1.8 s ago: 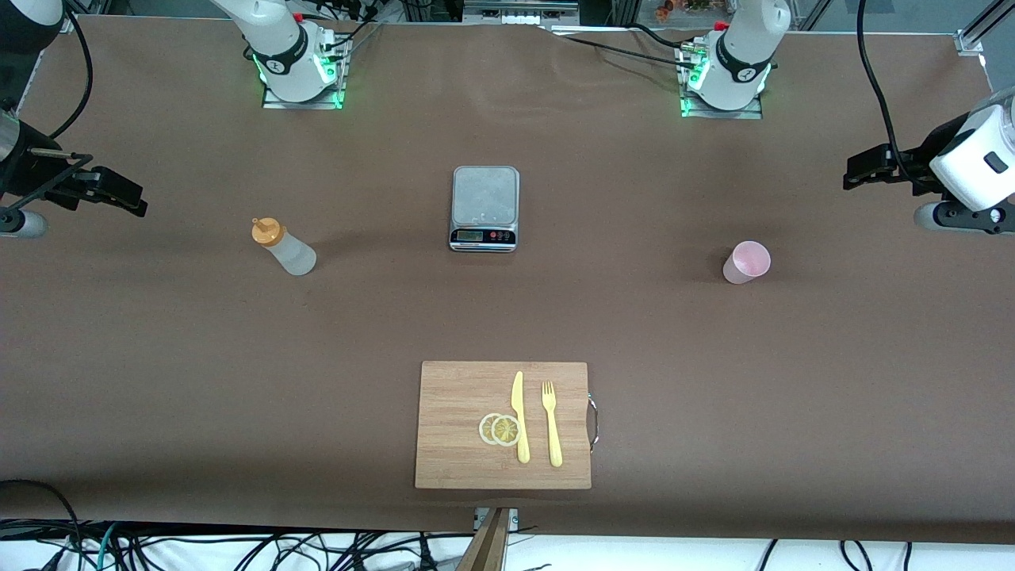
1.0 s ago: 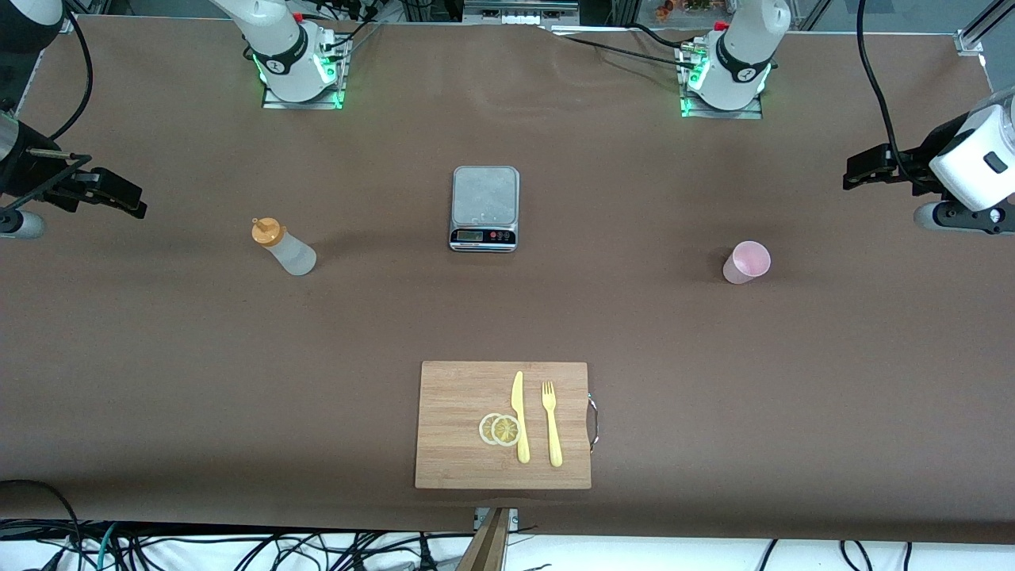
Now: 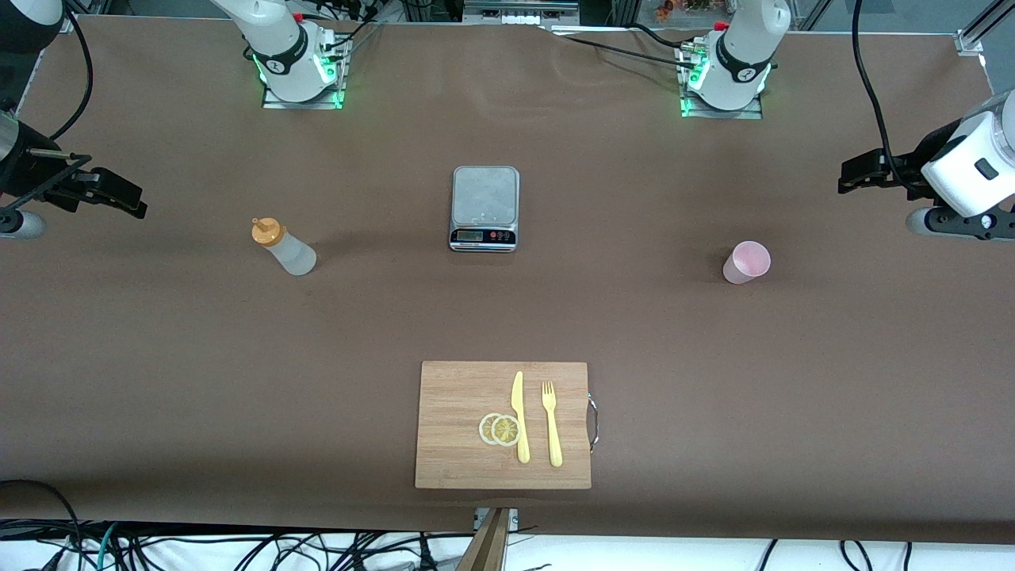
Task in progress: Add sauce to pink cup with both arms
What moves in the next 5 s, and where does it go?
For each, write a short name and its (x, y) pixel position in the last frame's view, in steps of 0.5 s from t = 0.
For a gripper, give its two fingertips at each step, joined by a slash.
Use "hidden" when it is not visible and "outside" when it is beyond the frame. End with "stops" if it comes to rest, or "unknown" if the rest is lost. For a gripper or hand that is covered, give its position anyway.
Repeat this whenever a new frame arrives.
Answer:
robot's left gripper: (842, 186)/(905, 192) (848, 189)/(911, 194) (848, 193)/(910, 197) (825, 217)/(883, 221) (787, 257)/(836, 259) (772, 260)/(816, 260) (759, 257)/(801, 258) (755, 255)/(796, 257) (750, 253)/(789, 254) (751, 254)/(775, 255) (760, 255)/(766, 255)

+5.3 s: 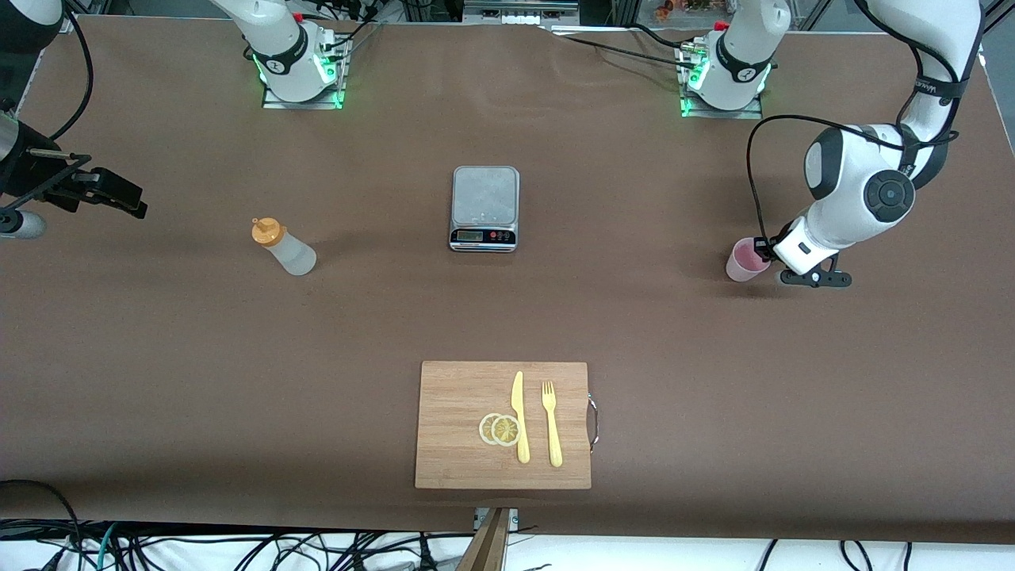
pink cup: (749, 259) (714, 271) (610, 243) (555, 216) (500, 189) (489, 183) (484, 178) (488, 180) (490, 179) hidden hidden
robot's left gripper: (763, 257)/(765, 257) (727, 270)/(729, 270) (626, 240)/(628, 240) (563, 212)/(565, 212) (515, 183)/(517, 183) (504, 179)/(505, 179) (498, 172)/(500, 173) (498, 176)/(501, 176) (482, 178)/(509, 181) (484, 179)/(528, 182) (575, 193)/(627, 196)
robot's right gripper: (79, 206)/(141, 212) (79, 206)/(141, 212) (79, 207)/(141, 213) (78, 207)/(140, 213) (78, 207)/(140, 213) (78, 207)/(140, 213) (76, 206)/(138, 213) (76, 206)/(138, 213) (77, 207)/(139, 213) (109, 225)/(167, 226) (139, 254)/(180, 229)

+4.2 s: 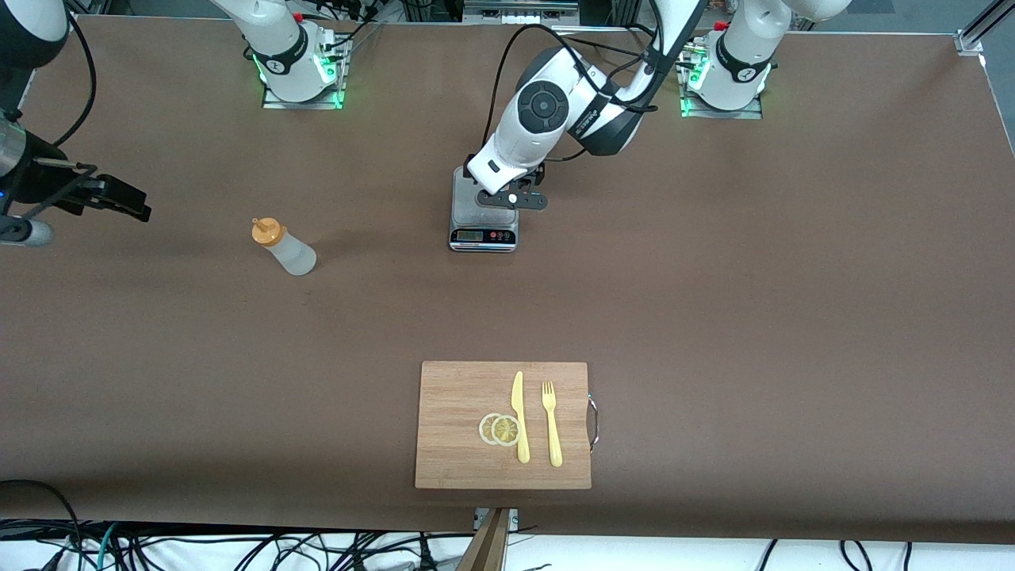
sauce bottle with orange cap: (285, 247) (285, 247) (285, 247) (285, 247) (285, 247) (294, 251) (303, 255) (307, 256) (310, 258) (333, 248) (363, 230)
robot's left gripper: (476, 177)/(515, 181) (511, 185)/(559, 187) (646, 203)/(701, 206) (814, 196)/(875, 200) (861, 187)/(926, 192) (858, 185)/(924, 191) stops
robot's right gripper: (85, 210)/(146, 216) (125, 237)/(180, 229) (151, 267)/(176, 230) (206, 281)/(205, 236) (246, 276)/(244, 233) (284, 278)/(281, 238) (305, 275)/(299, 236) (323, 270)/(314, 232) (331, 257)/(327, 242) (339, 258)/(334, 244) (390, 231)/(386, 220)

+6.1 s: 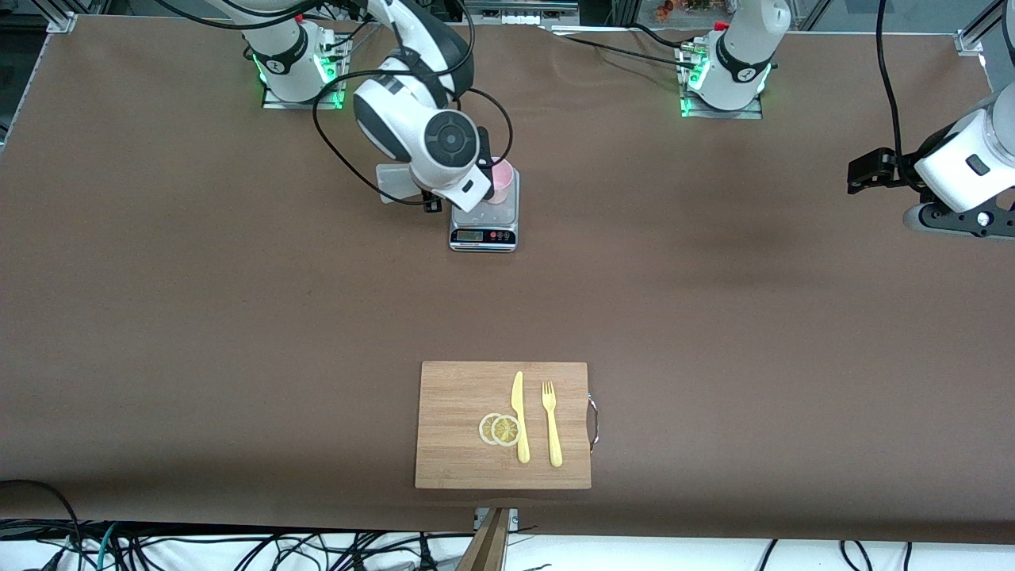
sauce bottle with orange cap: (419, 181) (422, 171) (427, 171) (425, 178) hidden (366, 213) (305, 231) (289, 234) (276, 238) stops
robot's right gripper: (425, 189)/(424, 178) (422, 180)/(421, 169) (424, 183)/(424, 172) (425, 189)/(424, 178) (416, 201)/(415, 189) (366, 224)/(362, 212) (317, 240)/(313, 228) (287, 231)/(283, 219) (298, 233)/(295, 223) (299, 242)/(293, 220) (257, 251)/(243, 213)

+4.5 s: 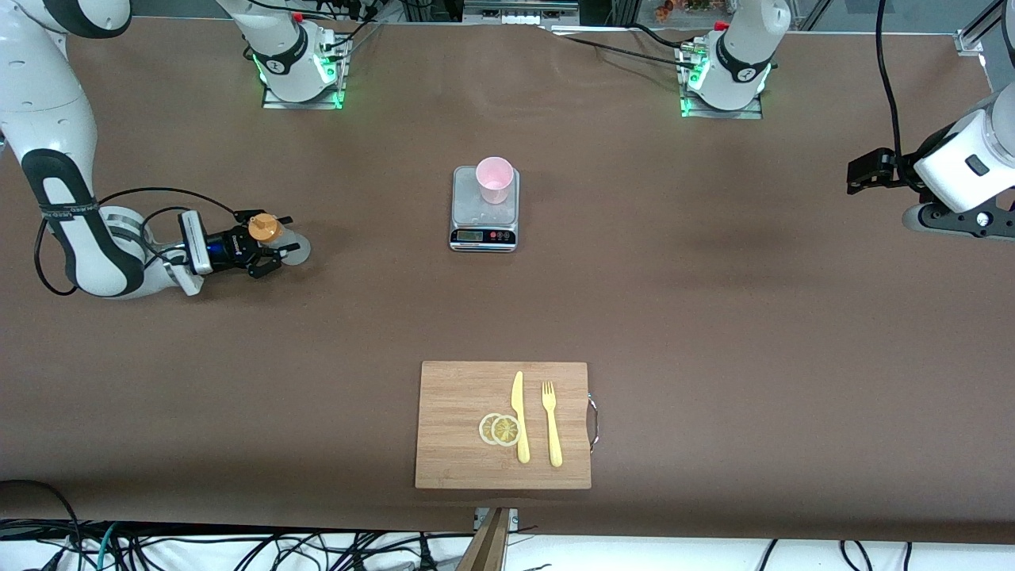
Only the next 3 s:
robot's right gripper: (299, 243)/(292, 220) (255, 251)/(242, 213) (203, 260)/(192, 216) (176, 260)/(179, 212) (175, 236)/(211, 196) (160, 218)/(215, 203) (100, 195)/(161, 190)

